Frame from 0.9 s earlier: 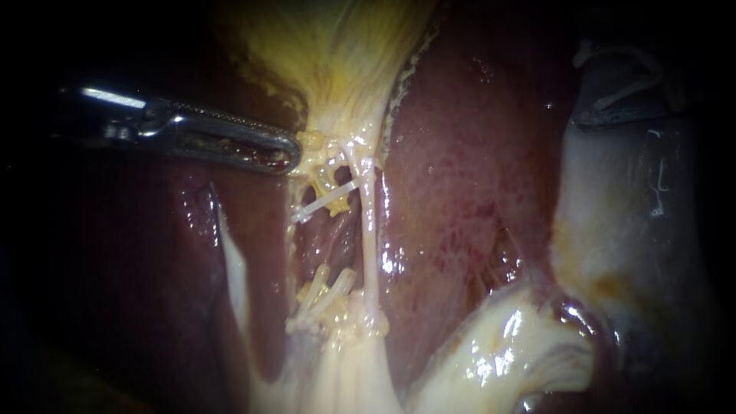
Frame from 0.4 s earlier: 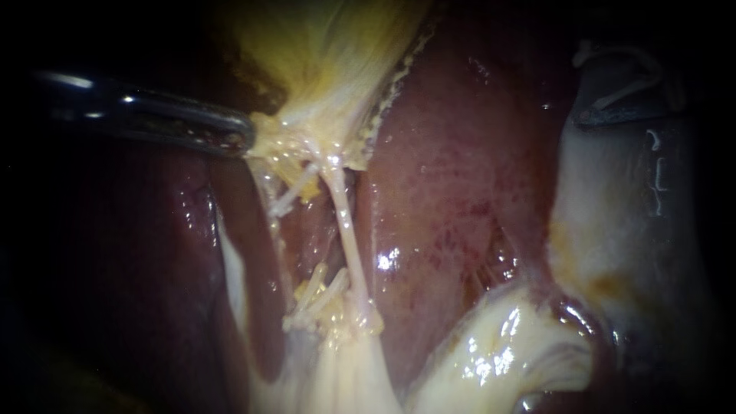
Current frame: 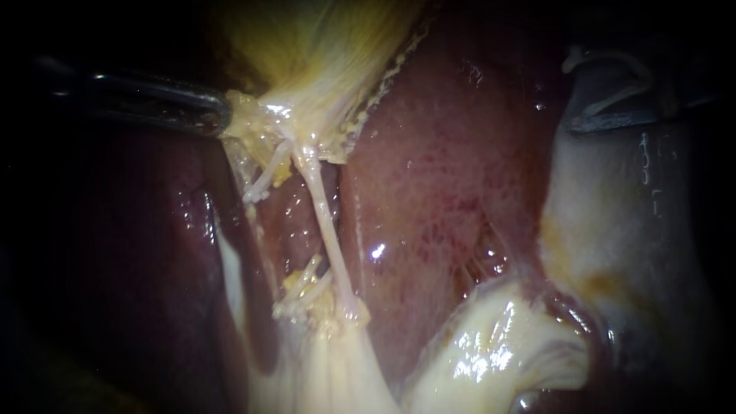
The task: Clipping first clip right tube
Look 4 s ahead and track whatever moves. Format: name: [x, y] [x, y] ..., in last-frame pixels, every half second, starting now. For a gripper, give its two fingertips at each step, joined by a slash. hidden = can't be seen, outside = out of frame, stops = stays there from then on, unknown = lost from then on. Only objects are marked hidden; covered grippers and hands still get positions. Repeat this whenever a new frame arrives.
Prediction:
white surgical clip: [609, 87] [558, 132] [511, 180] [471, 221] [434, 246] [403, 259] [371, 271] [355, 291] [355, 305]
right gripper: [569, 52]/[568, 127] [520, 95]/[517, 174] [470, 143]/[469, 223] [431, 181]/[431, 261] [396, 210]/[393, 288] [365, 228]/[363, 302] [335, 245]/[332, 317] [320, 268]/[316, 339] [322, 284]/[316, 356]

